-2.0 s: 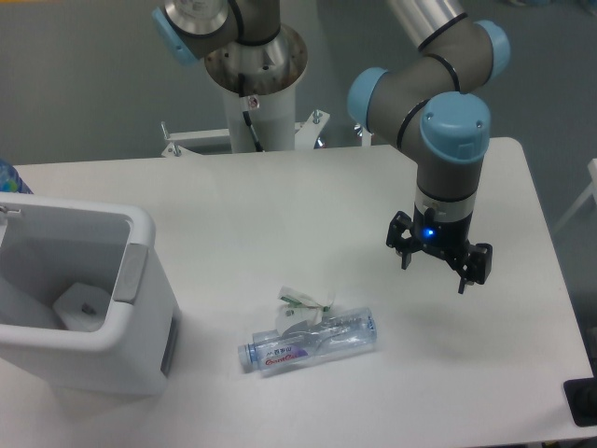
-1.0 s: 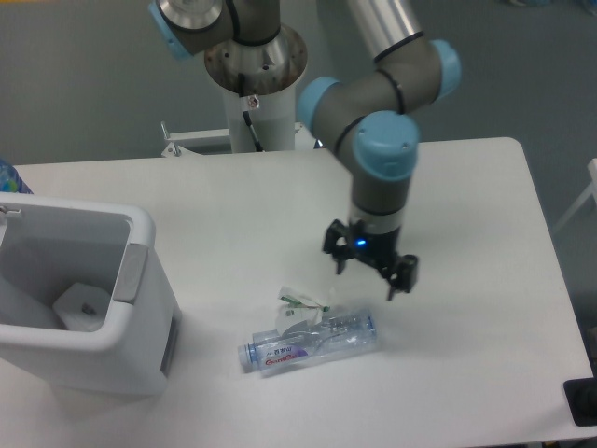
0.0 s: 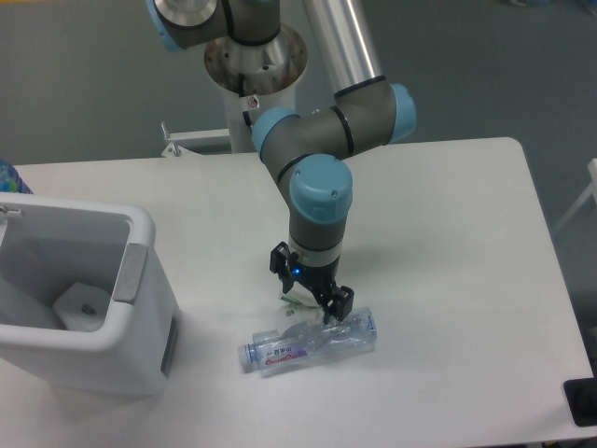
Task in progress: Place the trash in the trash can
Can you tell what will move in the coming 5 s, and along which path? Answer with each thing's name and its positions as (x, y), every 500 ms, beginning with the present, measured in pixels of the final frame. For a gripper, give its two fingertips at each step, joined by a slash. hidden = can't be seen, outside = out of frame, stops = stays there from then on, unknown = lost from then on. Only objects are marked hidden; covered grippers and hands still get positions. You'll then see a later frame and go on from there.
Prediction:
crumpled white and green wrapper: (301, 311) (301, 312) (300, 313) (298, 315) (297, 308) (285, 309) (223, 291) (176, 287) (142, 294) (107, 301) (99, 302)
gripper: (329, 320)/(290, 291) (320, 321)/(291, 299) (313, 326)/(288, 307) (298, 314)/(298, 314) (297, 307)/(297, 307) (287, 299)/(287, 299) (255, 292)/(255, 292) (104, 232)/(104, 232) (63, 248)/(9, 196) (202, 291)/(139, 247) (346, 346)/(290, 312)

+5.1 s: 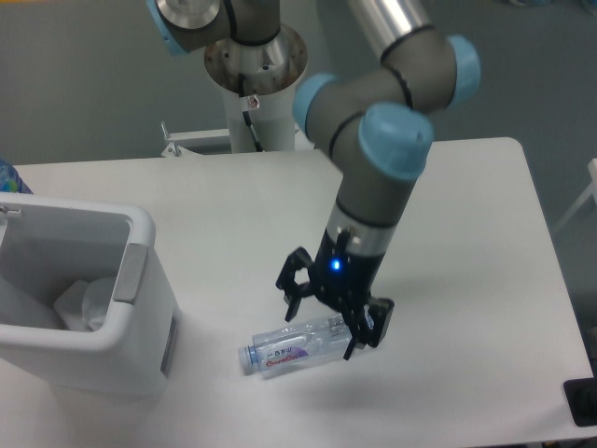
clear plastic water bottle: (310, 342) (310, 342) (310, 342) (310, 343) (311, 346) (319, 356) (327, 366) (292, 345) (200, 305) (80, 269) (40, 265)
gripper: (354, 350)/(301, 316) (332, 367)/(290, 331) (304, 358)/(270, 319) (293, 363)/(262, 323) (292, 364)/(264, 328) (288, 363)/(275, 348) (318, 392)/(300, 377) (308, 383)/(283, 367) (206, 322)/(177, 299) (72, 286)/(43, 257) (7, 290)/outside

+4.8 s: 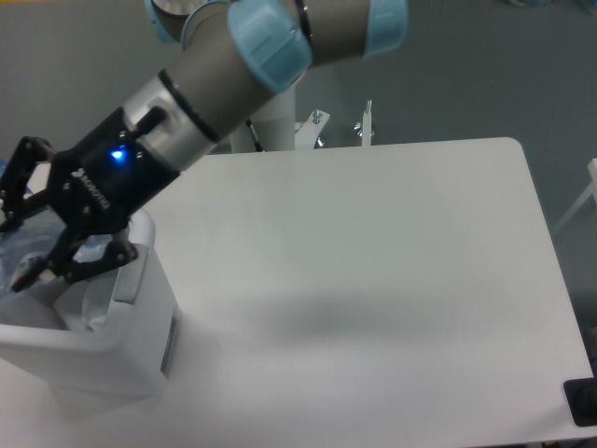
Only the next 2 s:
clear plastic water bottle: (35, 252) (48, 290) (58, 320) stops
gripper: (18, 282)/outside (22, 305)/outside (139, 328)/(75, 266) (352, 341)/(289, 308) (430, 313)/(375, 288)

